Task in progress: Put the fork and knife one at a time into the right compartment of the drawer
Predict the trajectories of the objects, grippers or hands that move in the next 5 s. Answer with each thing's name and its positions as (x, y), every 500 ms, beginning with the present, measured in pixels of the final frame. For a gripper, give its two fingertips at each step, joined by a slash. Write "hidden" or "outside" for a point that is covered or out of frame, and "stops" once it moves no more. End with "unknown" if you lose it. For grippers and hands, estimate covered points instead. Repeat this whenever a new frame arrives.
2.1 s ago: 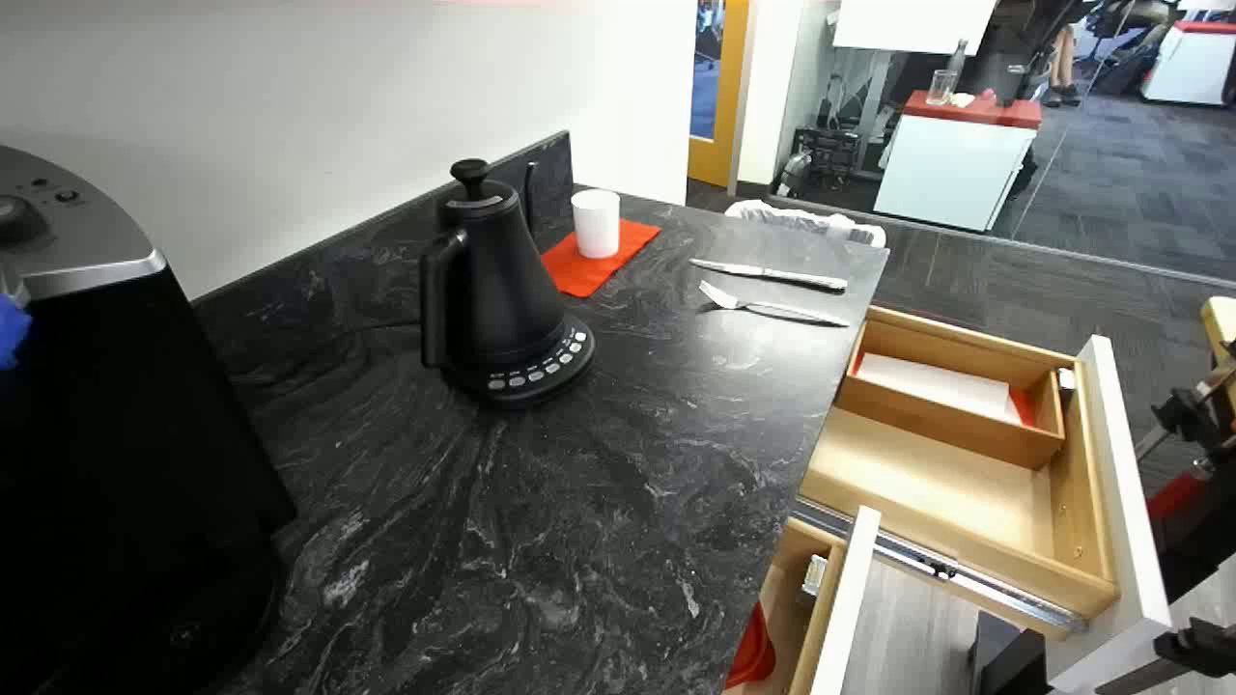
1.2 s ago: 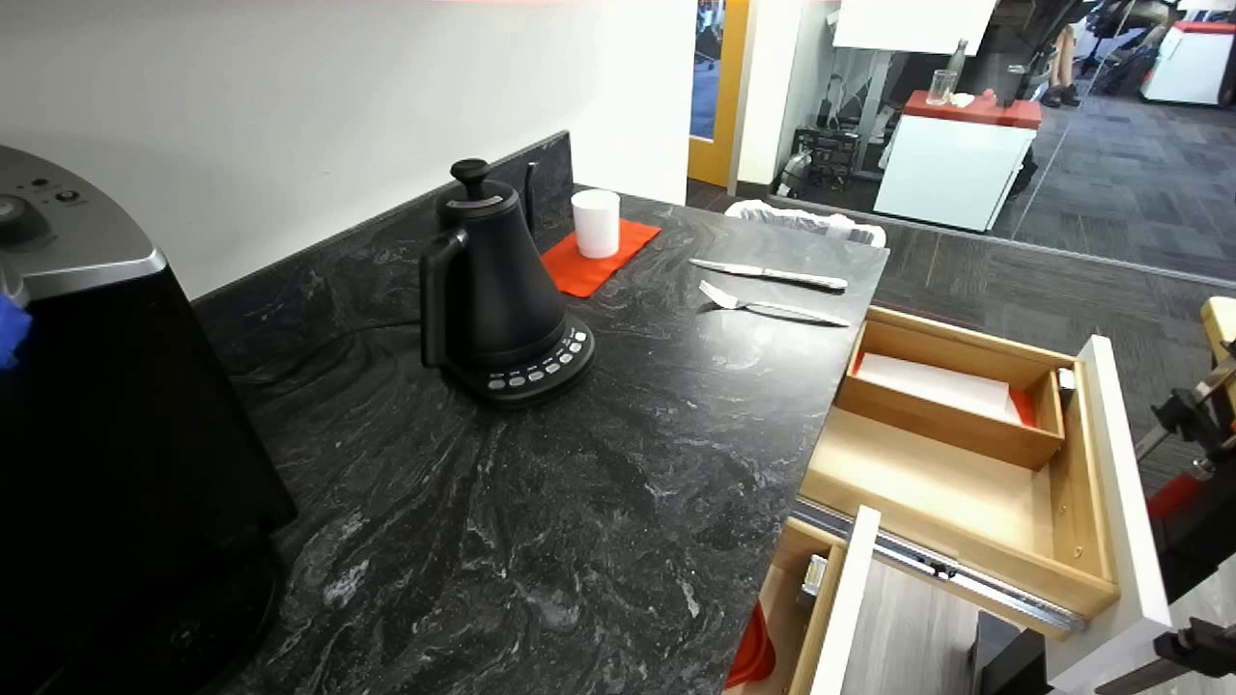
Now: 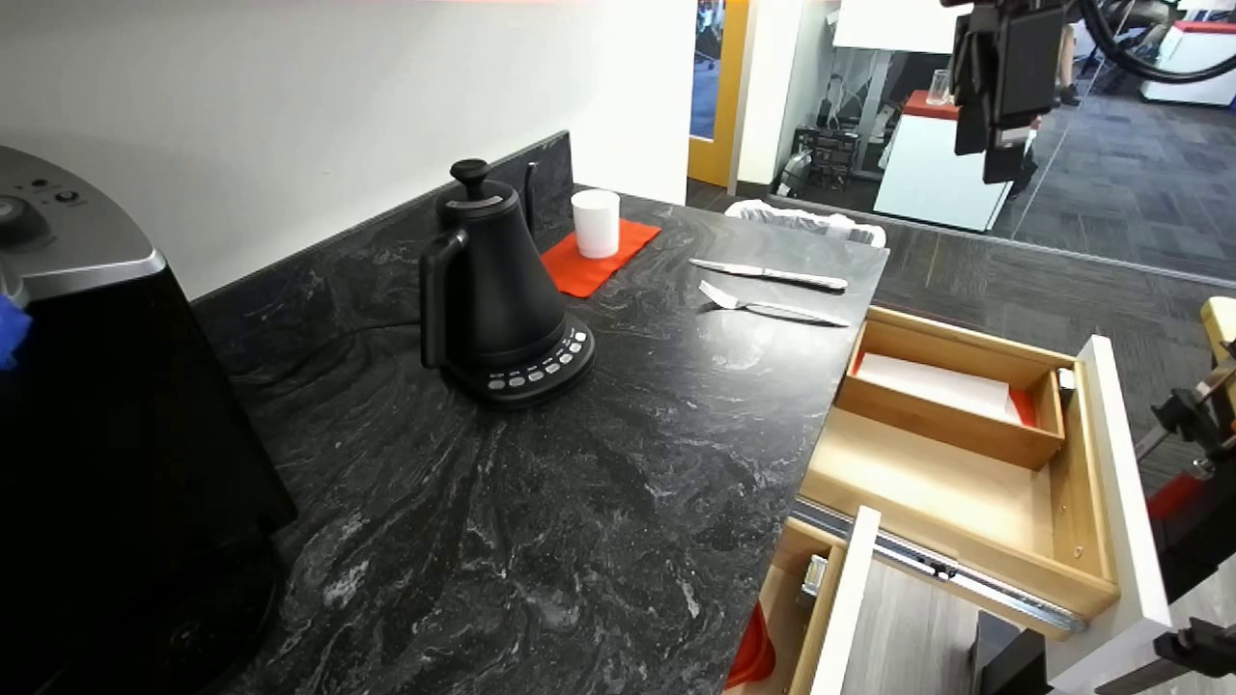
gripper: (968, 154)/(997, 180) (916, 167)/(934, 190) (914, 166)/(933, 189) (886, 168)/(905, 192) (831, 201)/(843, 228) (801, 233)/(803, 263) (791, 263)/(786, 294) (773, 274)/(768, 308) (767, 280)/(763, 315) (761, 287)/(758, 321) (749, 292)/(747, 310)

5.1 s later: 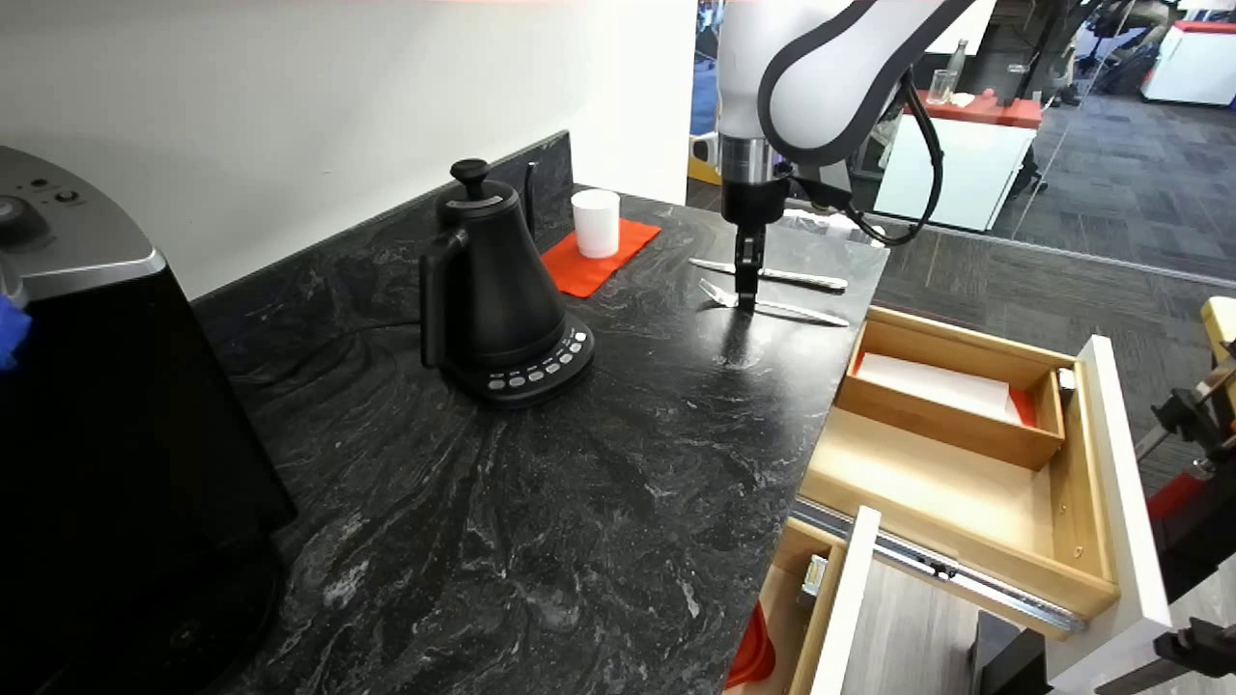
silver fork: (771, 305) (763, 301) (763, 292) (778, 271) (821, 259) (894, 245) (967, 232) (1004, 220) (1022, 248) (1013, 284) (1002, 319)
gripper: (748, 293)/(746, 309) (744, 298)/(744, 303) (749, 290)/(748, 292) (749, 268)/(748, 270) (806, 262)/(805, 264) (897, 265)/(897, 267) (949, 232)/(949, 234) (979, 218)/(979, 219) (1000, 250)/(1001, 252) (991, 283)/(992, 285) (981, 318)/(982, 320)

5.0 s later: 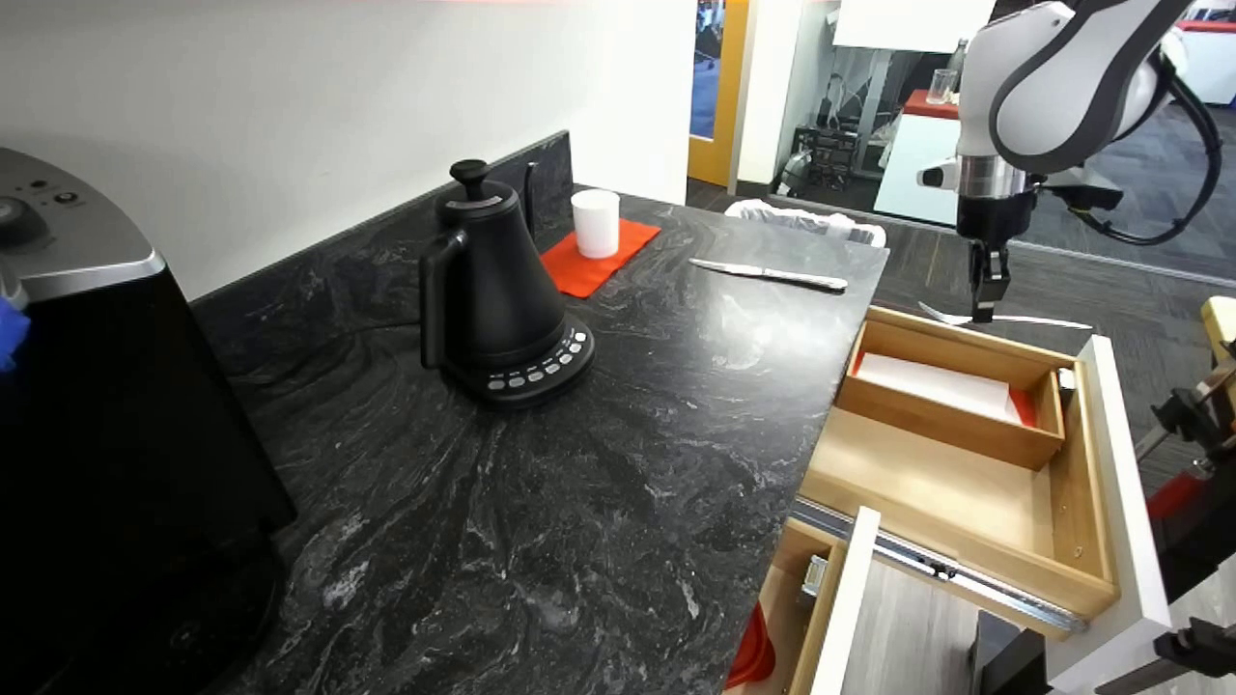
silver fork: (1002, 319) (979, 319) (964, 311) (940, 373) stops
gripper: (981, 318)/(982, 320) (961, 320)/(961, 322) (947, 311)/(948, 313) (938, 320)/(938, 332) (918, 292)/(914, 321) (869, 229)/(857, 271) (798, 227)/(784, 272) (790, 231)/(775, 276) (799, 219)/(784, 262) (806, 228)/(793, 260) (798, 254)/(789, 283)

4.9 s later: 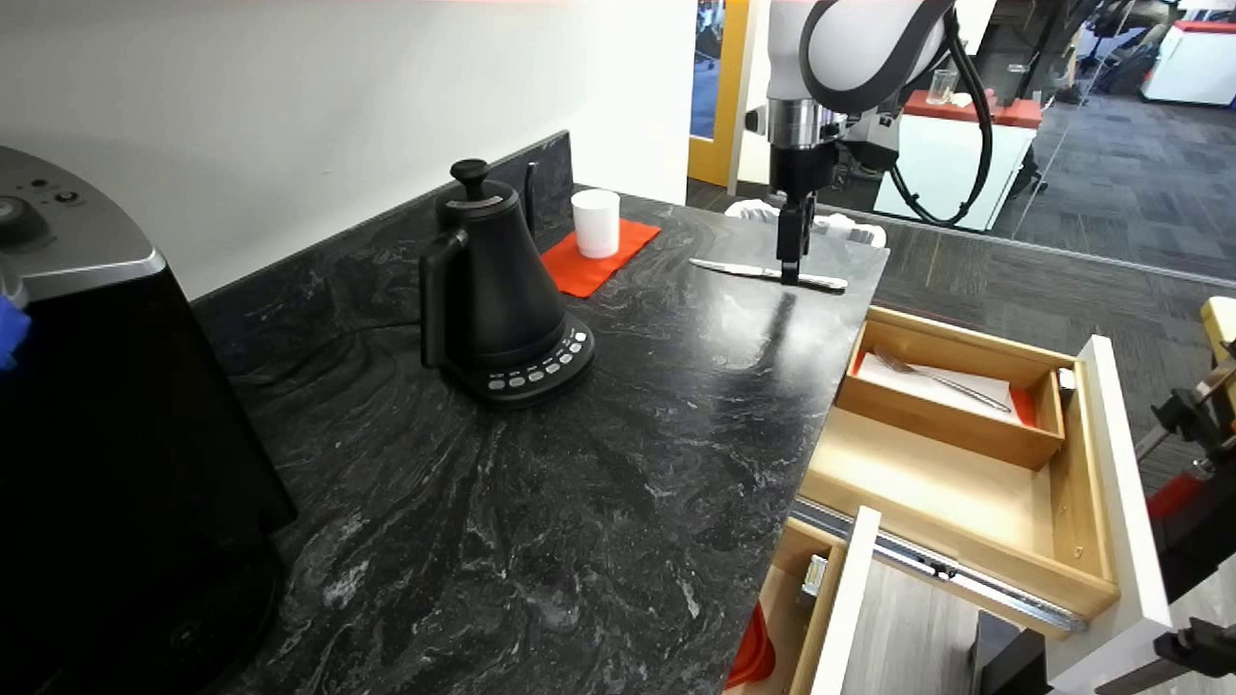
silver table knife: (772, 274) (772, 274) (772, 274) (772, 273) (773, 267) (773, 240) (774, 214) (812, 210) (864, 215) (914, 221) (958, 236)
gripper: (800, 255)/(791, 283) (797, 250)/(789, 278) (797, 263)/(790, 290) (786, 271)/(783, 287) (783, 272)/(782, 277) (788, 268)/(787, 272) (783, 222)/(781, 225) (801, 205)/(798, 208) (843, 209)/(840, 212) (924, 224)/(922, 228) (1005, 241)/(1004, 245)

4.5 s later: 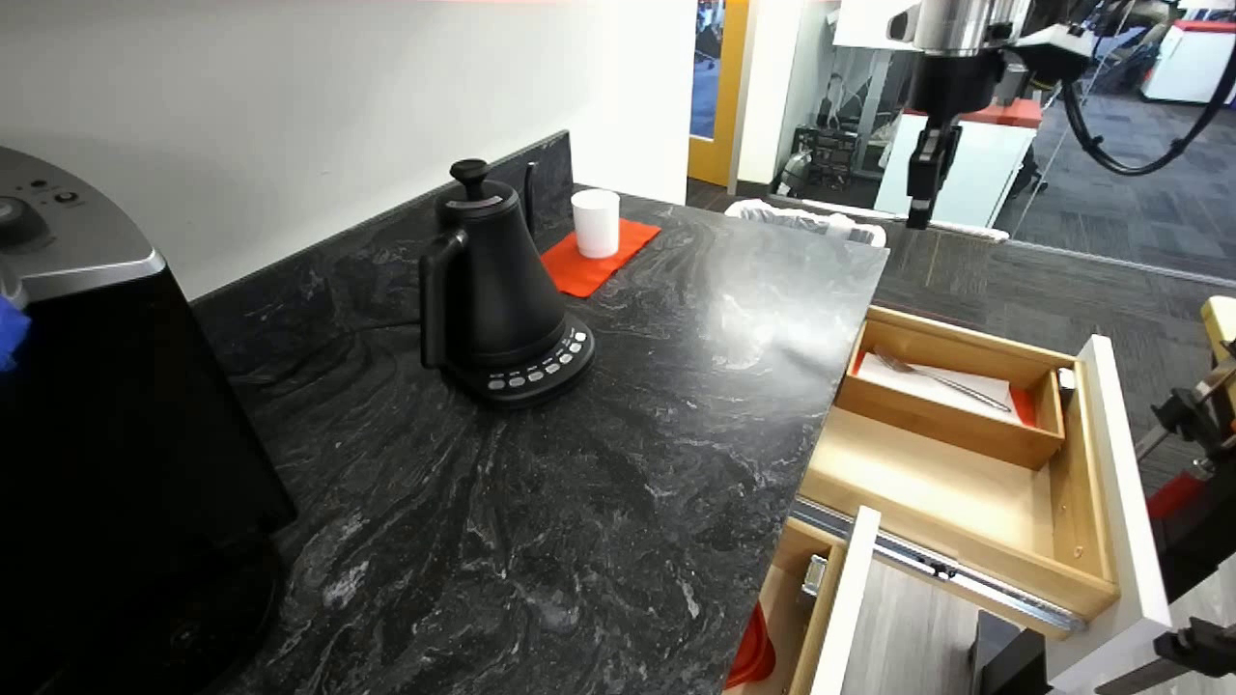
silver table knife: (912, 220) (955, 235) (998, 250) (1038, 267) (1027, 297) (1001, 318) (975, 338) (969, 353) (948, 398) stops
gripper: (918, 223)/(916, 227) (1000, 239)/(999, 243) (1052, 264)/(1052, 268) (1051, 267)/(1051, 271) (1040, 299)/(1040, 303) (1002, 318)/(1002, 322) (986, 337)/(987, 341) (987, 338)/(988, 343) (993, 320)/(996, 341) (977, 245)/(972, 272) (977, 238)/(971, 264)

